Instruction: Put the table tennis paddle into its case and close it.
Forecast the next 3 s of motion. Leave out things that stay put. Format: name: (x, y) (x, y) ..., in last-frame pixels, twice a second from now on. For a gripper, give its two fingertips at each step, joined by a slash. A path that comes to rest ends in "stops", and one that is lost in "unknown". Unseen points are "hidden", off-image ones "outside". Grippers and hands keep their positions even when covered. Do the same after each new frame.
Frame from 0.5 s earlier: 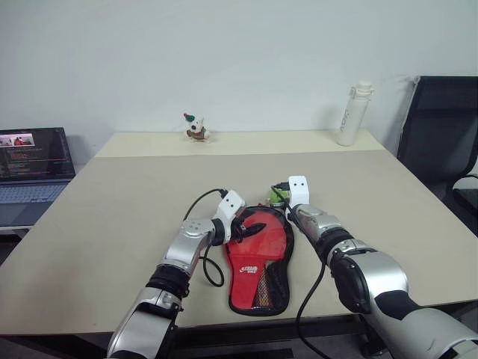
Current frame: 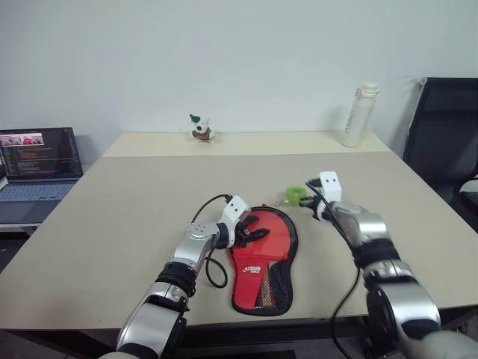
green plush zipper charm: (296, 195) (307, 238) (319, 281) (328, 326) (331, 352) (288, 347) (282, 337)
left gripper: (259, 218)/(270, 231) (265, 216)/(275, 229) (271, 214)/(281, 227) (276, 212)/(286, 225) (276, 212)/(288, 223) (275, 210)/(287, 222) (193, 211)/(205, 223)
right gripper: (300, 199)/(299, 203) (313, 242)/(311, 248) (325, 286)/(323, 293) (336, 331)/(333, 340) (339, 358)/(336, 358) (324, 315)/(326, 334) (300, 207)/(295, 218)

